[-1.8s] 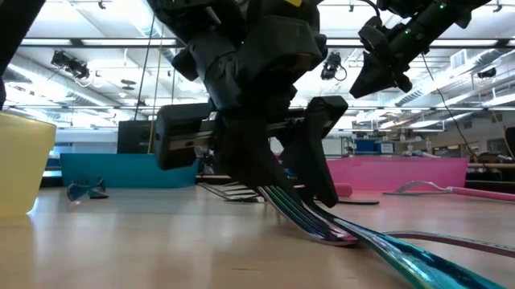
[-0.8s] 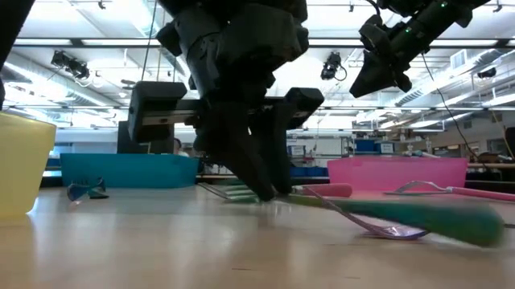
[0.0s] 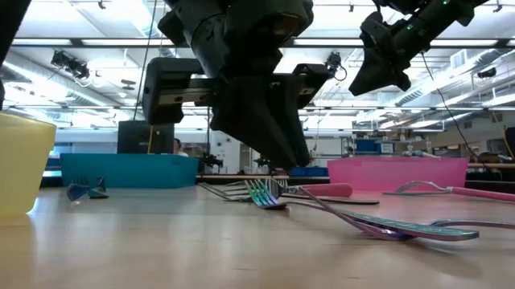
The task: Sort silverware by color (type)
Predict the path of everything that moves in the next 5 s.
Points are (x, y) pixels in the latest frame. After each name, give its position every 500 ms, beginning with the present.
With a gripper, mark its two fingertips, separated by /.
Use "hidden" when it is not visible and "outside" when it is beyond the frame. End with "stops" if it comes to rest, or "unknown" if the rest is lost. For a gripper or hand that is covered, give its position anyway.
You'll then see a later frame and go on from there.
iridescent teal fork: (354, 217) (354, 217) (354, 216) (354, 214) (335, 162) (257, 58) (157, 43) (90, 100) (36, 144) hidden hidden
robot's left gripper: (303, 161)/(291, 165) (317, 174)/(298, 182) (309, 205)/(289, 213) (296, 218)/(294, 219) (288, 162)/(287, 163) (220, 57)/(218, 56) (109, 7)/(108, 6) (8, 43)/(6, 42) outside outside outside
robot's right gripper: (350, 91)/(353, 95) (350, 91)/(353, 95) (348, 89)/(352, 93) (348, 89)/(351, 93) (349, 89)/(352, 93) (349, 85)/(351, 90) (349, 80)/(351, 85) (350, 73)/(352, 79) stops

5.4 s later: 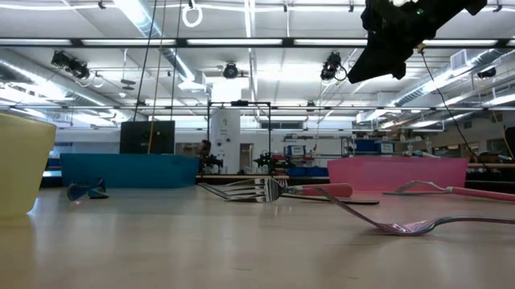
pink-handled fork: (290, 190) (290, 190) (290, 190) (290, 190) (290, 190) (290, 190) (290, 190) (290, 190) (290, 190) (290, 190) (290, 178)
robot's left gripper: outside outside outside outside (167, 83)/(163, 75) (239, 81)/(236, 75) (256, 128)/(254, 124) (263, 146)/(263, 141) (257, 184)/(259, 182) stops
robot's right gripper: (349, 78)/(350, 82) (349, 78)/(350, 82) (346, 71)/(346, 75) (318, 78)/(317, 82) (295, 68)/(295, 70) stops

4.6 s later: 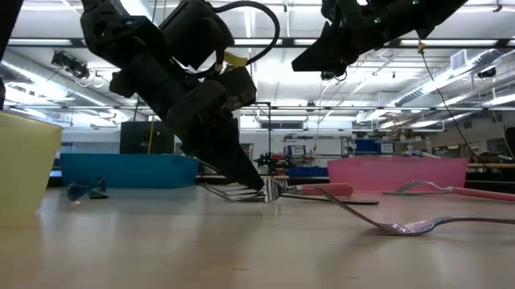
pink-handled fork: (290, 190) (290, 175) (258, 133) (197, 111) (162, 122) (150, 135) hidden hidden hidden hidden hidden
robot's left gripper: (260, 186)/(260, 186) (261, 184)/(261, 184) (235, 122)/(235, 122) (170, 103)/(170, 103) (134, 111)/(134, 111) (132, 128)/(132, 128) (132, 148)/(132, 148) (134, 148)/(135, 148) (139, 147)/(140, 147) (155, 141)/(156, 141) (159, 123)/(160, 122)
robot's right gripper: (293, 65)/(293, 68) (293, 65)/(293, 68) (294, 66)/(294, 69) (294, 66)/(294, 70) (294, 65)/(294, 69) (292, 61)/(292, 64) (303, 83)/(303, 85) (306, 89)/(306, 90) (313, 99)/(314, 99) (321, 110)/(323, 109) (326, 114)/(329, 113)

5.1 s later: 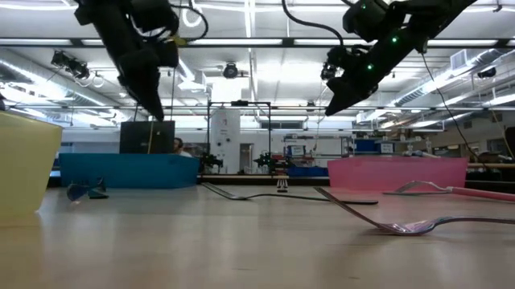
plain silver fork: (288, 197) (288, 197) (288, 197) (288, 197) (288, 197) (288, 197) (288, 197) (288, 197) (288, 197) (288, 193) (295, 180)
robot's left gripper: (163, 118)/(164, 117) (189, 101)/(188, 100) (189, 101)/(188, 100) (191, 100)/(190, 99) (195, 96)/(193, 96) (197, 94)/(196, 93) (205, 87)/(205, 85) stops
robot's right gripper: (326, 115)/(329, 113) (347, 138)/(350, 138) (414, 158)/(419, 160) (398, 155)/(403, 157) (343, 129)/(347, 134) (317, 103)/(317, 109) (292, 145)/(290, 149) (269, 169)/(268, 172) (284, 191)/(283, 193) (293, 211)/(293, 211) (292, 210)/(292, 210)

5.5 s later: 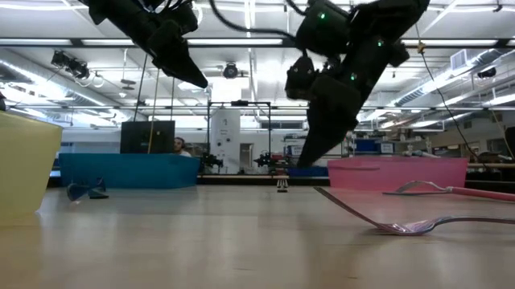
plain silver fork: (303, 166) (334, 155) (366, 144) (386, 152) hidden hidden hidden hidden hidden hidden hidden
robot's left gripper: (206, 86)/(206, 84) (201, 90)/(202, 89) (201, 90)/(202, 89) (201, 90)/(202, 89) (201, 90)/(201, 89) (181, 106)/(180, 105) (145, 117)/(149, 113) (87, 151)/(96, 148) (88, 159)/(97, 158) (90, 177)/(100, 177) (90, 193)/(99, 193)
robot's right gripper: (301, 166)/(301, 166) (327, 113)/(328, 113) (370, 122)/(370, 122) (385, 155)/(385, 155) (387, 167)/(389, 166) (379, 152)/(381, 150) (372, 139)/(375, 138) (370, 138)/(372, 137) stops

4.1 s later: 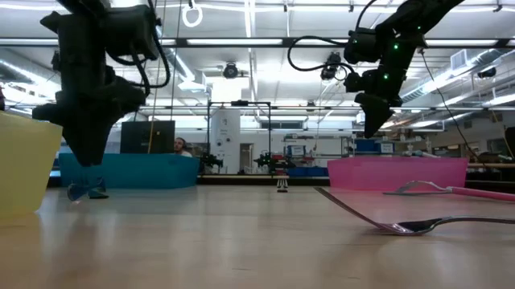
iridescent blue-purple fork: (80, 192) (79, 191) (78, 191) (80, 187) (82, 155) (70, 91) (33, 56) (8, 74) hidden hidden hidden
yellow plastic bin: (26, 164) (26, 164) (26, 164) (26, 164) (26, 164) (26, 164) (26, 164) (29, 164) (36, 163) (43, 163) (47, 163)
robot's left gripper: (87, 165)/(96, 164) (88, 181)/(97, 181) (90, 193)/(98, 194) (94, 194)/(94, 194) (99, 164)/(99, 164) (61, 97)/(61, 97) outside outside outside (10, 151)/outside (58, 125)/(51, 115)

